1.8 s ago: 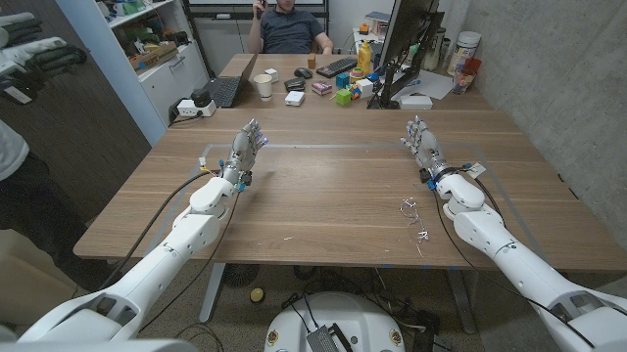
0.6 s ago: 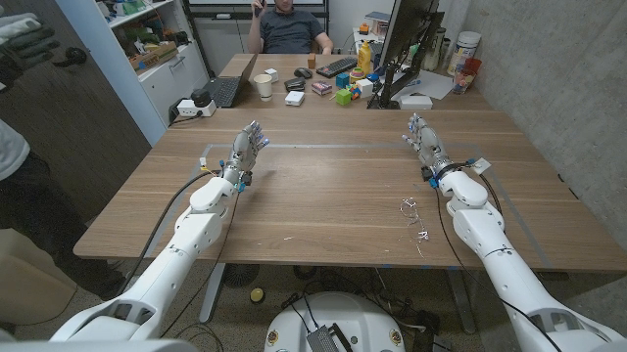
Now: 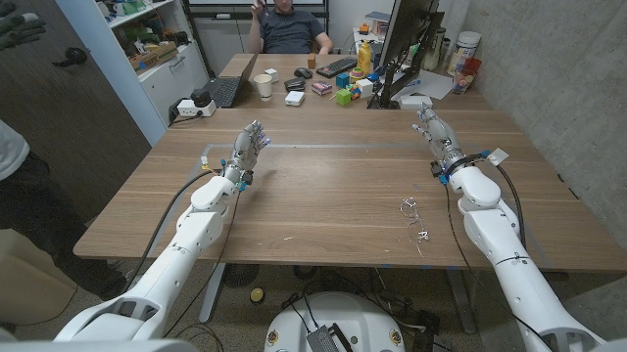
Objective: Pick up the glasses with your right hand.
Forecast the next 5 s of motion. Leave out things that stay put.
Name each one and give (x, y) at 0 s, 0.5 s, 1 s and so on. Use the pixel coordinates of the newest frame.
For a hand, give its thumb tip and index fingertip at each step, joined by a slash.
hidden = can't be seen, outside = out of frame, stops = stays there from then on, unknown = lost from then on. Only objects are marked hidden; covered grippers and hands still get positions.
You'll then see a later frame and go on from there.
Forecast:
left robot hand: (260, 134)/(256, 120) (261, 133)/(258, 120) (263, 132)/(262, 119) (266, 129)/(266, 117) (269, 127)/(270, 116) (271, 126)/(275, 114) (271, 126)/(277, 114) stops
right robot hand: (413, 126)/(422, 104) (427, 115)/(433, 93) (444, 107)/(448, 84) (455, 95)/(465, 79) (461, 92)/(480, 80) (464, 100)/(489, 84) (453, 109)/(480, 91) (442, 118)/(472, 97) (433, 129)/(463, 108) (424, 142)/(453, 121) (417, 155)/(446, 133)

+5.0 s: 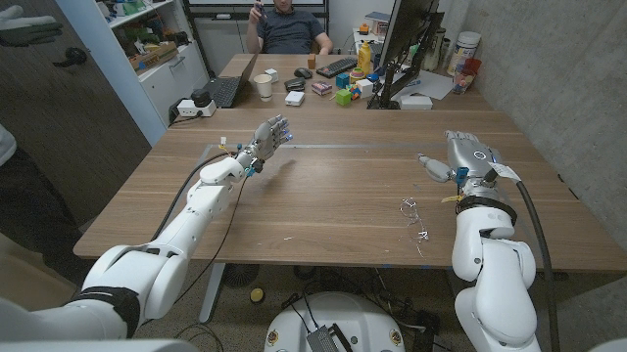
right robot hand: (417, 155)/(446, 133) (411, 166)/(437, 143) (406, 177)/(429, 154) (405, 188)/(424, 163) (408, 198)/(424, 175) (409, 209)/(425, 187) (408, 216)/(425, 198) (408, 221)/(424, 205) (407, 224)/(422, 209) (405, 225)/(420, 211) (405, 225)/(418, 213)

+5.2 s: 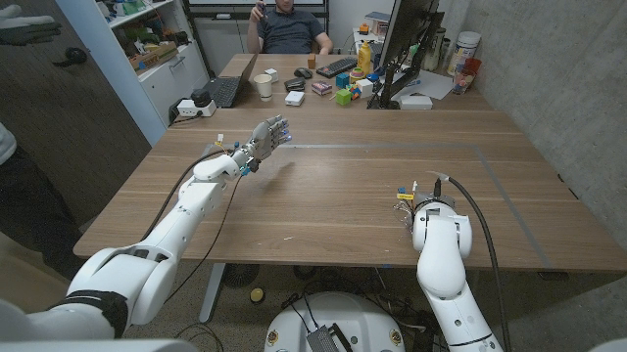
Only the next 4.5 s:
clear glasses: (411, 219) (411, 219) (411, 219) (412, 215) (414, 206) (418, 196) (425, 180) (430, 169) (434, 158) (436, 151)
right robot hand: (406, 225)/(417, 214) (407, 225)/(417, 215) (408, 225)/(417, 215) (410, 221)/(418, 211) (412, 213)/(421, 202) (416, 202)/(425, 192) (424, 187)/(432, 176) (430, 176)/(438, 165) (436, 165)/(443, 154) (439, 158)/(446, 148)

